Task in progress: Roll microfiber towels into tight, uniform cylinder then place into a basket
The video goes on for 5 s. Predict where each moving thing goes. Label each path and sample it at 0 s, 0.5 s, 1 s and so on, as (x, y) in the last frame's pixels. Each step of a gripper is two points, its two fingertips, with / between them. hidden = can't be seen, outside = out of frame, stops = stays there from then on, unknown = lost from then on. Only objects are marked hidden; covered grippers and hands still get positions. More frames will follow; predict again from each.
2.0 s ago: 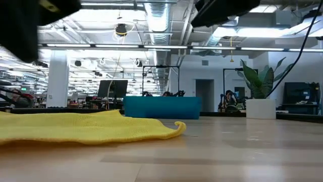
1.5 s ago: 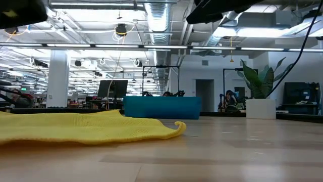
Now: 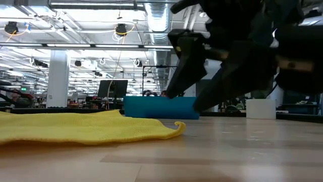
yellow microfiber towel: (71, 127) (71, 128) (71, 128) (71, 128) (71, 128) (73, 118) (80, 92) (87, 72) (92, 77) (95, 83) (90, 94)
right gripper: (169, 97)/(196, 111) (168, 107)/(196, 121) (168, 117)/(195, 132) (162, 122)/(187, 136) (171, 129)/(184, 138) (183, 116)/(188, 122) (197, 73)/(202, 79) (206, 36)/(212, 42) (195, 20)/(200, 25) (183, 11)/(188, 16) (170, 34)/(174, 38)

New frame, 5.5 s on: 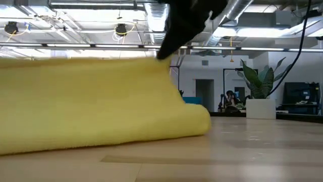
yellow microfiber towel: (86, 104) (83, 119) (83, 122) (84, 124) (84, 125) (85, 127) stops
left gripper: outside outside outside outside outside (6, 103)/(4, 105) (26, 98)/(18, 99) (25, 102)/(18, 104) (25, 108)/(19, 109) (26, 115)/(19, 117) (22, 116)/(15, 118)
right gripper: (157, 56)/(160, 60) (152, 90)/(155, 92) (154, 98)/(157, 100) (154, 98)/(157, 100) (154, 98)/(157, 100) (156, 94)/(159, 97) (164, 80)/(166, 83) (158, 80)/(160, 83) (150, 76)/(154, 80) (141, 68)/(145, 72) (148, 86)/(154, 91)

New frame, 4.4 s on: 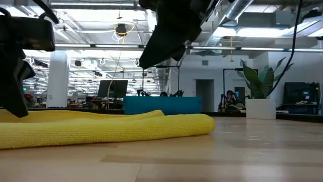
yellow microfiber towel: (85, 128) (85, 129) (84, 129) (84, 129) (100, 127) (111, 126) (111, 126) (111, 126) (111, 126) (112, 127) (120, 130)
left gripper: (27, 115)/(20, 117) (22, 115)/(16, 118) (30, 94)/(24, 96) (55, 79)/(50, 82) (66, 73)/(60, 77) (64, 75)/(58, 79) (62, 77)/(56, 81) stops
right gripper: (139, 65)/(144, 69) (147, 82)/(152, 87) (160, 100)/(166, 106) (184, 117)/(191, 120) (195, 119)/(201, 121) (174, 101)/(179, 104) (158, 96)/(163, 100) (156, 104)/(160, 108) (153, 112)/(157, 117) (122, 116)/(130, 123) (184, 134)/(197, 140)

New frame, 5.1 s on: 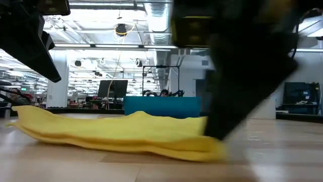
yellow microfiber towel: (123, 132) (156, 129) (163, 131) stops
left gripper: (61, 79)/(56, 82) (80, 49)/(49, 49) (87, 29)/(62, 38) (107, 43)/(72, 43) (127, 18)/(93, 35) (134, 23)/(128, 29) (124, 46)/(108, 57) (113, 70)/(87, 84) (105, 92)/(74, 110) (100, 111)/(72, 133) (95, 125)/(71, 146)
right gripper: (205, 134)/(220, 141) (234, 133)/(249, 136) (253, 128)/(267, 133) (225, 79)/(234, 83) (277, 76)/(288, 82) (305, 50)/(317, 55) (296, 35)/(307, 41) (287, 20)/(296, 28) (275, 35)/(289, 47) (260, 96)/(287, 115) (252, 134)/(283, 155)

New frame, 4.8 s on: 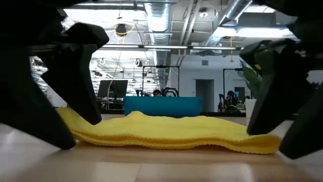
yellow microfiber towel: (163, 131) (165, 132) (167, 132) (171, 122) (179, 95) (182, 82) (175, 111) (172, 121) (174, 125) stops
left gripper: (97, 123)/(70, 147) (91, 128)/(73, 145) (86, 133)/(76, 144) (85, 112)/(80, 118) (91, 52)/(86, 58) (106, 19)/(101, 25) (136, 75)/(132, 78) (142, 98)/(138, 101) (142, 103)/(138, 106) (144, 103)/(139, 106) (149, 102)/(144, 104)
right gripper: (251, 133)/(286, 156) (254, 136)/(279, 154) (258, 140)/(272, 153) (268, 116)/(276, 124) (287, 51)/(297, 55) (285, 19)/(295, 20) (244, 83)/(252, 88) (235, 108)/(241, 112) (234, 115)/(240, 118) (232, 114)/(239, 117) (226, 110)/(233, 114)

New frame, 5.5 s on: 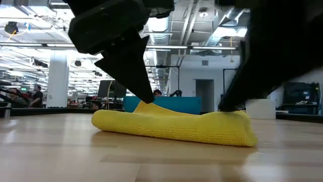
yellow microfiber towel: (176, 126) (185, 127) (185, 124) (185, 124) (184, 124) (166, 125) (137, 128) (125, 129) (125, 129) (127, 129) (128, 129)
left gripper: (153, 100)/(148, 103) (147, 117)/(137, 120) (154, 110)/(148, 113) (180, 96)/(176, 99) (177, 117)/(171, 121) (143, 116)/(130, 120) (93, 95)/(71, 98) (69, 99)/(41, 105) (63, 119)/(30, 133) (70, 125)/(42, 144) (70, 126)/(45, 149)
right gripper: (219, 107)/(227, 112) (222, 125)/(232, 132) (233, 71)/(240, 77) (250, 48)/(255, 53) (253, 46)/(259, 50) (251, 42)/(256, 47) (248, 37)/(252, 42) (227, 51)/(238, 58) (196, 80)/(215, 89) (185, 108)/(203, 126) (190, 125)/(206, 148)

